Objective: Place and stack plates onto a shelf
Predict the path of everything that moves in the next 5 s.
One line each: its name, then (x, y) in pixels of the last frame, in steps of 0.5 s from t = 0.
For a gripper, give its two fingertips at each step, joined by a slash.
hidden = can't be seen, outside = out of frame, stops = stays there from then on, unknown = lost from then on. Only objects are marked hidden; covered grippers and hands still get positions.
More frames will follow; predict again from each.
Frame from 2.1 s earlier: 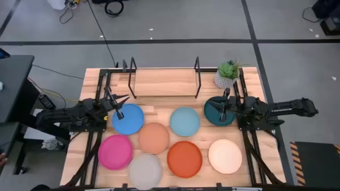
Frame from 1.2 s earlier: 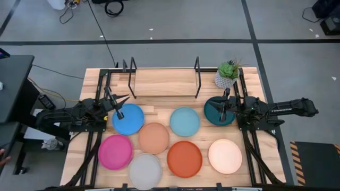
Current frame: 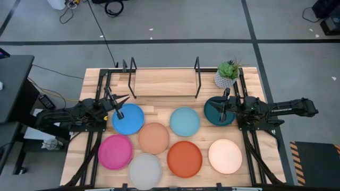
robot's left gripper: (129, 95)/(130, 97) (129, 95)/(130, 97) (129, 95)/(130, 97) (129, 95)/(130, 97) (129, 95)/(130, 97) (129, 100)/(129, 102) (134, 101)/(134, 105) (137, 104)/(137, 110) (138, 109)/(138, 115) (140, 110)/(140, 116) (138, 112)/(138, 118)
robot's right gripper: (208, 102)/(209, 100) (208, 102)/(209, 100) (208, 102)/(209, 100) (208, 102)/(209, 100) (210, 100)/(210, 97) (209, 99)/(209, 97) (195, 100)/(196, 98) (187, 107)/(187, 105) (185, 113)/(186, 110) (190, 123)/(190, 120) (191, 129)/(191, 124)

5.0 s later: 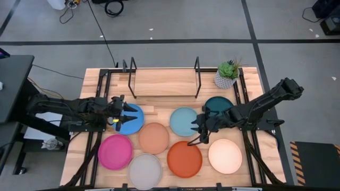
dark teal plate: (220, 111) (220, 111) (220, 111) (220, 110) (216, 111) (203, 112) (184, 104) (177, 93) (178, 84) (178, 81) (180, 80)
robot's right gripper: (191, 129)/(191, 124) (204, 126)/(205, 121) (210, 124)/(212, 121) (212, 124)/(213, 122) (212, 124)/(212, 124) (203, 128)/(203, 128) (188, 121)/(188, 121) (183, 106)/(183, 106) (182, 96)/(182, 96) stops

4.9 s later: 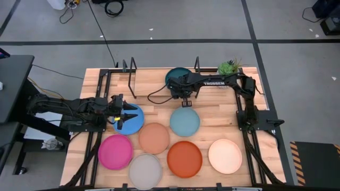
robot's left gripper: (138, 109)/(138, 115) (138, 109)/(138, 115) (136, 111)/(137, 116) (137, 120)/(137, 125) (136, 127)/(136, 132) (135, 127)/(136, 133) (135, 127)/(136, 133) (134, 129)/(135, 134) (134, 128)/(135, 134) stops
robot's right gripper: (183, 95)/(183, 95) (184, 96)/(184, 94) (180, 104)/(180, 101) (179, 117)/(178, 114) (181, 122)/(180, 118) (182, 126)/(181, 122) (180, 129)/(180, 125) (179, 130)/(179, 126) (184, 133)/(183, 129) (200, 148)/(199, 142) (197, 165)/(195, 160)

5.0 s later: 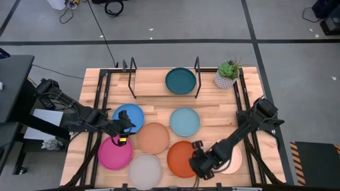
red-orange plate: (184, 159) (184, 159) (185, 159) (184, 159) (185, 157) (187, 153) (189, 150) (183, 147) (180, 121) (178, 90) (178, 82)
robot's right gripper: (197, 165)/(195, 160) (201, 171)/(200, 167) (202, 170)/(200, 166) (200, 168)/(198, 164) (201, 167)/(199, 163) (201, 166)/(200, 164) (200, 164)/(199, 163) (195, 163)/(194, 163) (185, 140)/(184, 139) (179, 105)/(179, 105) (179, 93)/(179, 93)

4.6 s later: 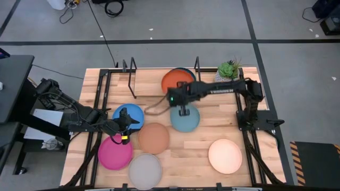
bright blue plate: (128, 119) (128, 119) (128, 119) (128, 119) (128, 119) (128, 119) (128, 119) (128, 118) (131, 118) (148, 111) (167, 90)
robot's left gripper: (140, 123)/(141, 129) (139, 123)/(140, 129) (139, 123)/(140, 129) (132, 127)/(134, 133) (129, 133)/(131, 138) (128, 132)/(130, 137) (130, 131)/(131, 137) (130, 131)/(130, 135) (128, 134)/(128, 134) (146, 126)/(146, 127) (161, 103)/(161, 104)
robot's right gripper: (179, 100)/(179, 100) (180, 93)/(180, 93) (180, 93)/(180, 91) (173, 107)/(173, 104) (169, 123)/(169, 120) (174, 126)/(173, 123) (176, 129)/(176, 126) (176, 131)/(176, 127) (177, 132)/(176, 129) (180, 137)/(179, 134) (180, 139)/(180, 136)

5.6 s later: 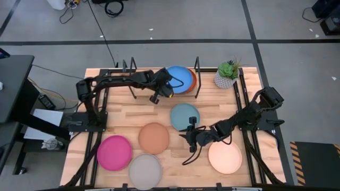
robot's left gripper: (168, 91)/(168, 92) (173, 88)/(172, 89) (169, 88)/(167, 94) (149, 119)/(148, 124) (160, 126)/(159, 131) (160, 130)/(160, 135) (163, 140)/(164, 145) (168, 148)/(169, 153) (167, 149)/(168, 154) (161, 148)/(162, 152) (158, 148)/(158, 148)
robot's right gripper: (179, 134)/(179, 131) (178, 130)/(179, 127) (179, 129)/(179, 126) (178, 128)/(178, 125) (179, 131)/(178, 128) (178, 127)/(178, 123) (183, 129)/(183, 126) (187, 130)/(186, 127) (188, 135)/(187, 132) (188, 137)/(187, 134) (188, 138)/(188, 135)

